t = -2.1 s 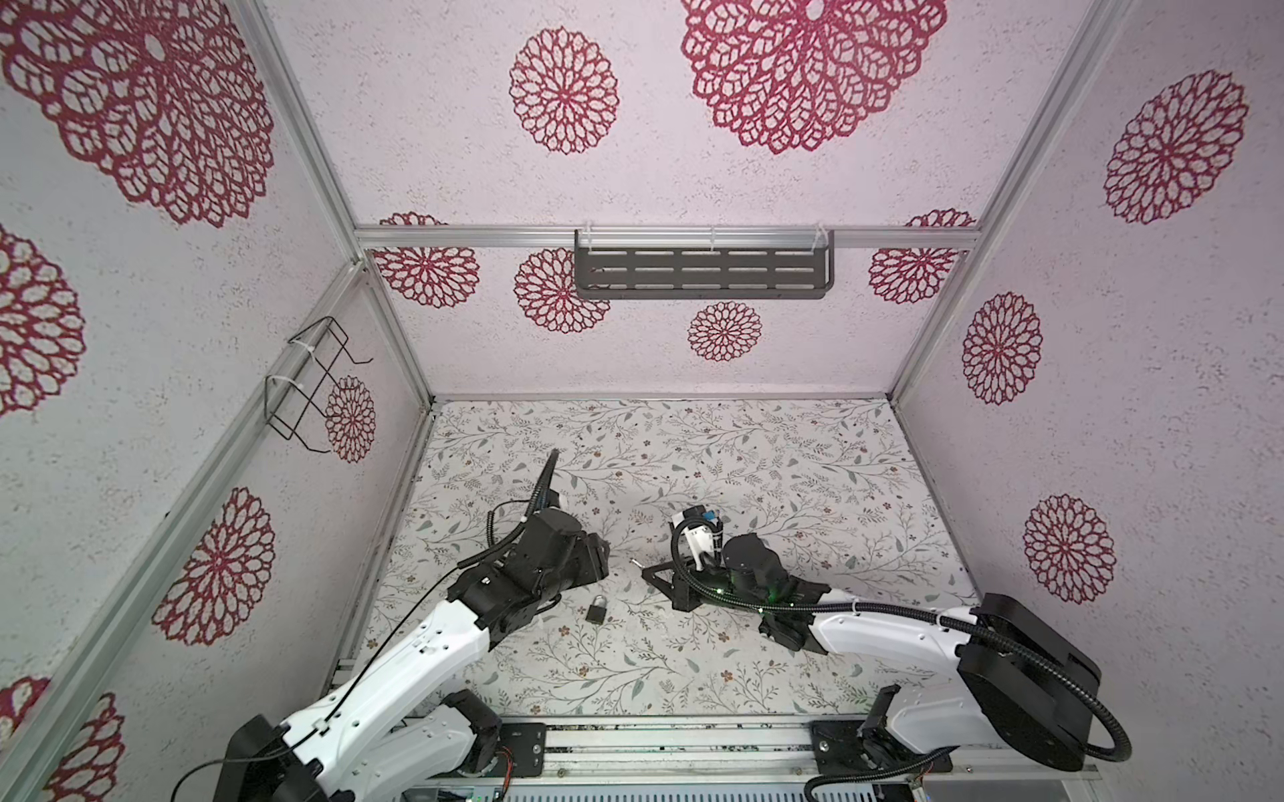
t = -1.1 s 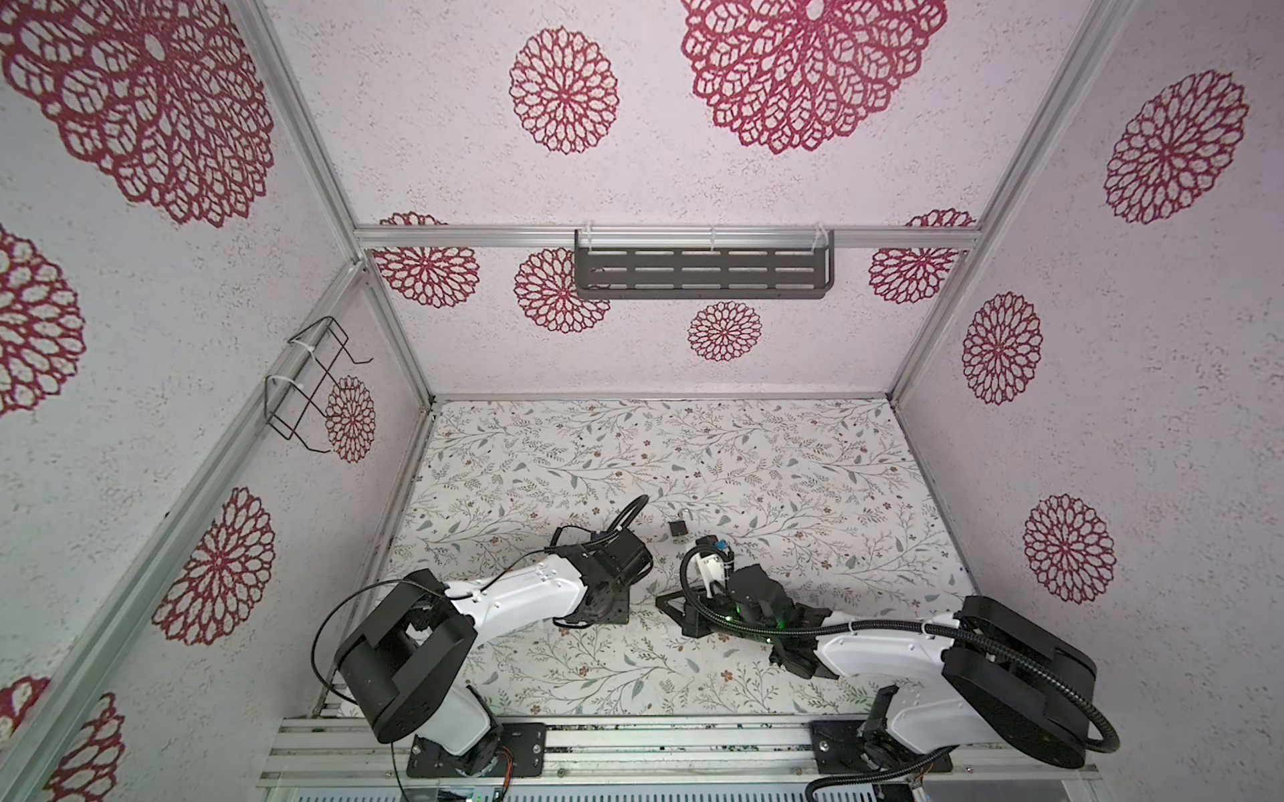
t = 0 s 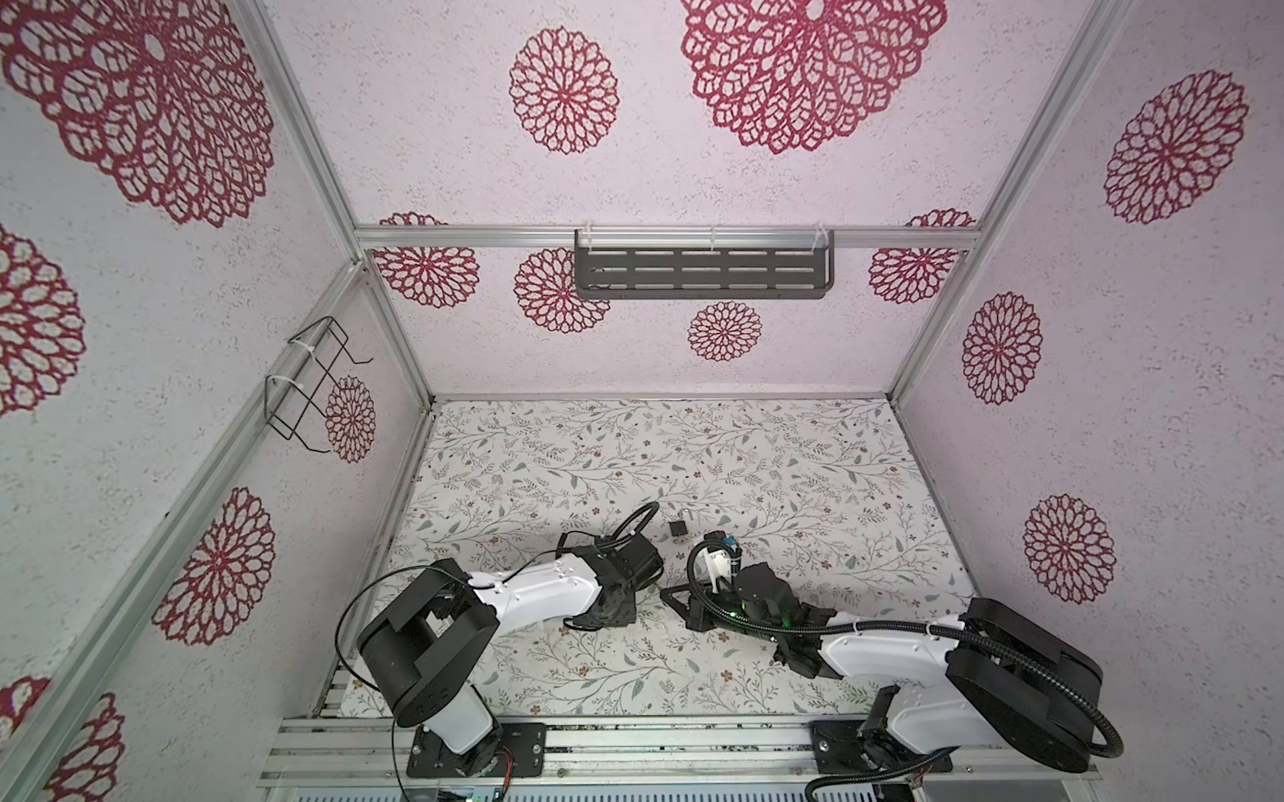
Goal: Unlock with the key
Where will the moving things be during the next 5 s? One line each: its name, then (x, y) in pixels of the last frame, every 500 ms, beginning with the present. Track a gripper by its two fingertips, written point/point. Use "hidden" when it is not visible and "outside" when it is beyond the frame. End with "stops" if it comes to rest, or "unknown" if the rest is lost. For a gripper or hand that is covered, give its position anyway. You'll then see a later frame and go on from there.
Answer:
robot's left gripper: (597, 616)/(615, 615) (597, 613)/(615, 612) (608, 571)/(625, 565) (613, 542)/(628, 531) (609, 540)/(623, 529) (609, 540)/(622, 529) (610, 539)/(624, 527) (609, 538)/(622, 526) (608, 537)/(621, 525) stops
robot's right gripper: (662, 594)/(663, 594) (666, 587)/(667, 587) (669, 589)/(670, 589) (643, 580)/(645, 580) (631, 564)/(633, 563) stops

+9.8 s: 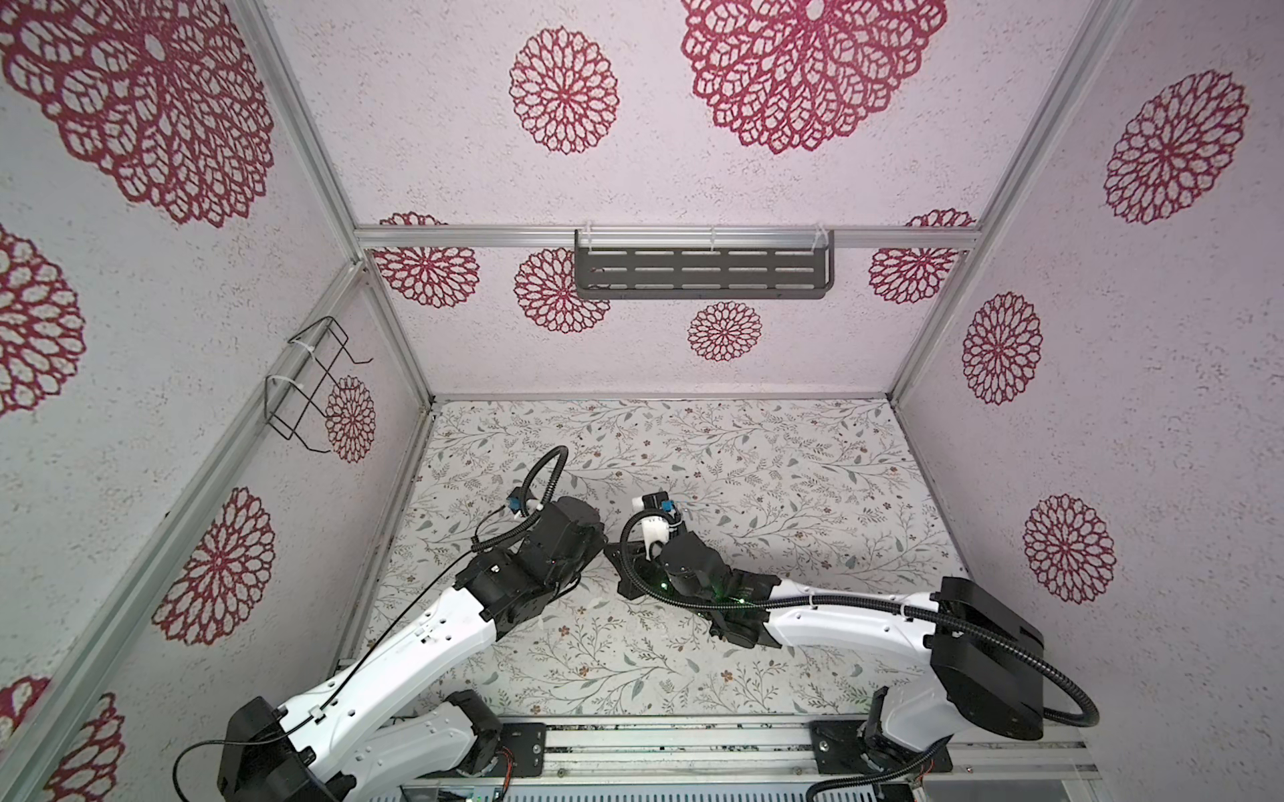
robot's right gripper: (606, 547)/(607, 547) (613, 553)/(614, 553) (609, 553)/(610, 553) (609, 552)/(610, 551) (609, 555)/(610, 555) (604, 573)/(606, 573) (621, 570)/(622, 570) (607, 563)/(608, 564) (606, 558)/(607, 559) (608, 554)/(609, 554) (618, 549)/(619, 549)

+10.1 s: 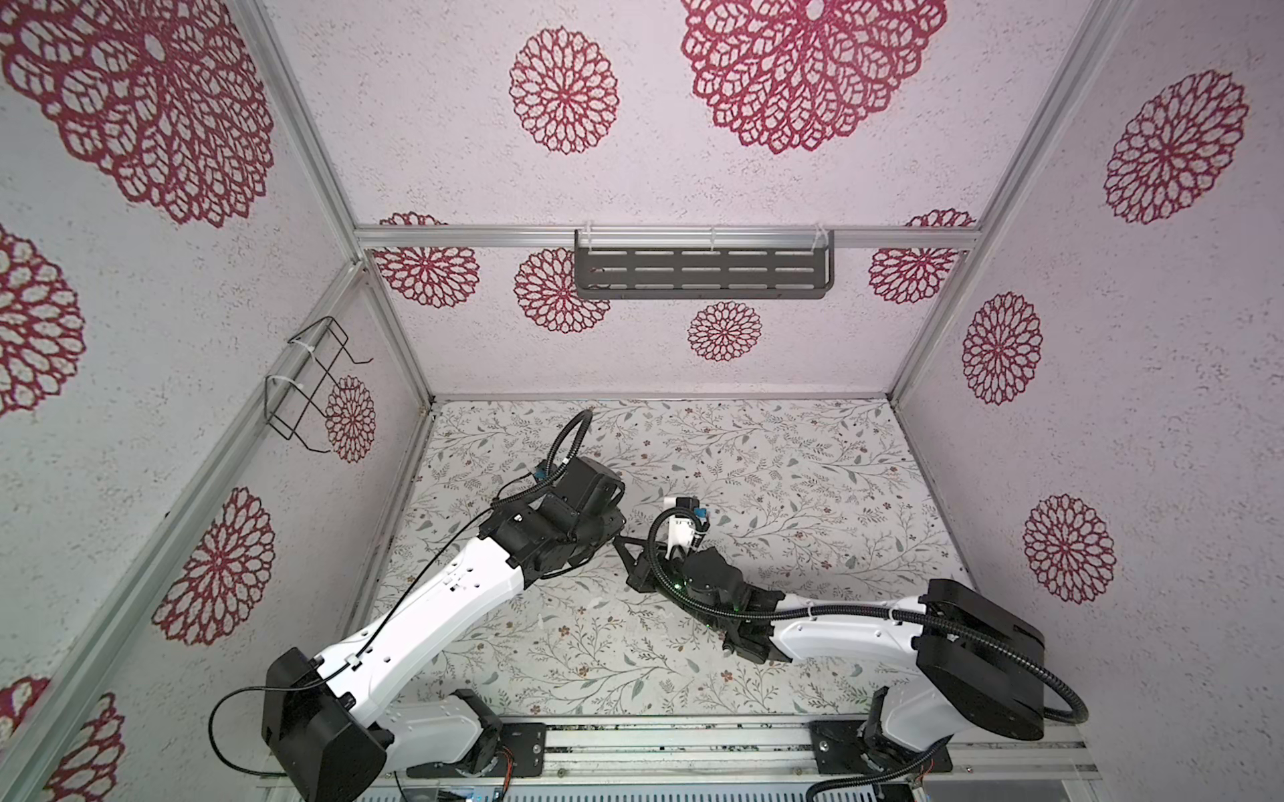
robot's left gripper: (603, 529)/(616, 516) (603, 535)/(617, 523) (606, 531)/(620, 519) (601, 532)/(614, 520) (596, 529)/(609, 516) (596, 529)/(610, 516) (596, 531)/(608, 518) (601, 522)/(609, 508) (596, 519)/(605, 506) (571, 517)/(588, 513) (587, 536)/(603, 541)
robot's right gripper: (616, 539)/(617, 539) (616, 542)/(619, 542) (614, 539)/(620, 539) (618, 530)/(623, 530) (614, 535)/(619, 535) (612, 534)/(616, 534) (609, 534)/(610, 534) (612, 524)/(613, 525) (610, 524)/(611, 525) (629, 508)/(647, 509) (602, 515)/(634, 506)

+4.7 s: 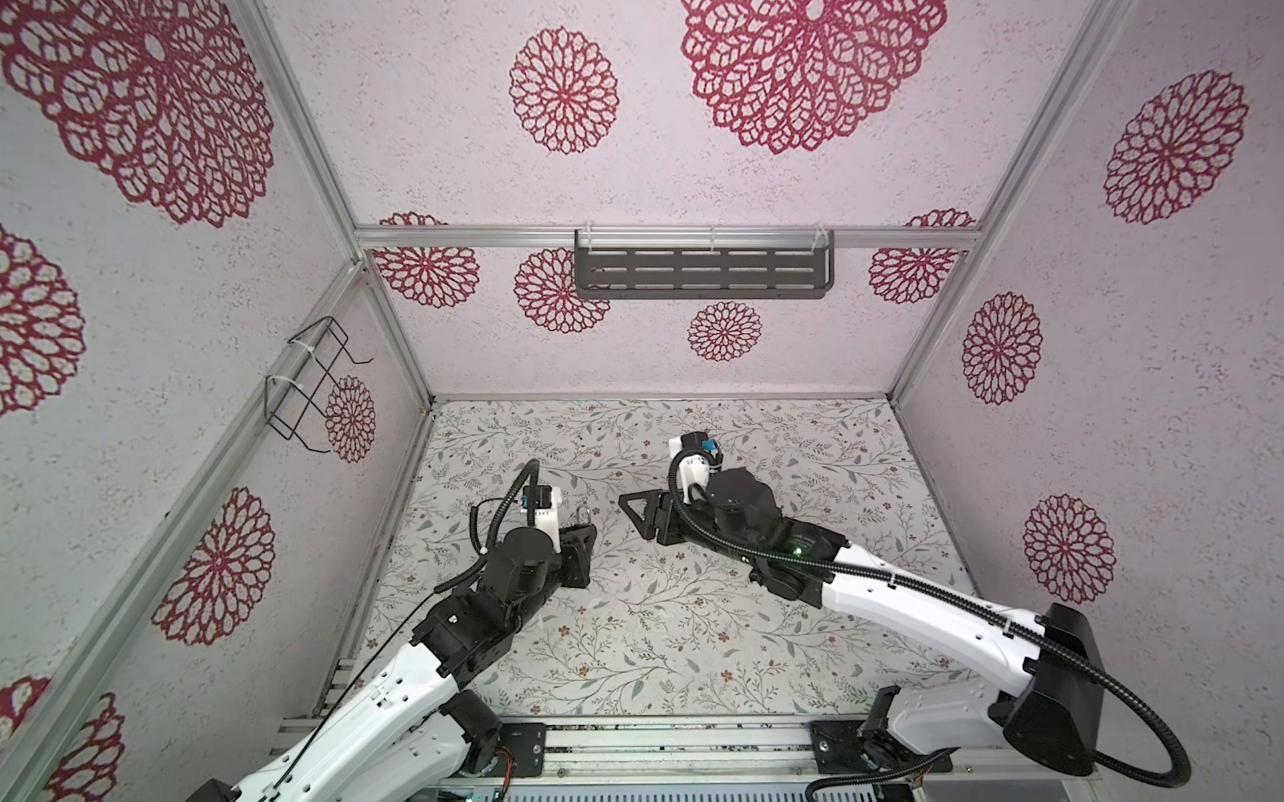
robot's left gripper: (577, 530)/(594, 531) (589, 537)/(606, 543) (596, 534)/(612, 542) (596, 535)/(612, 543) (600, 536)/(616, 545) (600, 535)/(616, 544) (597, 534)/(613, 543) (590, 537)/(607, 541) (605, 536)/(620, 535) (598, 541)/(616, 539) (481, 492)/(533, 470)
robot's right gripper: (619, 502)/(645, 500) (600, 518)/(635, 506) (600, 510)/(636, 497) (613, 506)/(648, 492) (612, 501)/(647, 485) (610, 508)/(644, 492) (620, 520)/(654, 505) (675, 516)/(713, 506) (727, 509)/(765, 512) (742, 508)/(780, 514) (833, 489)/(884, 510)

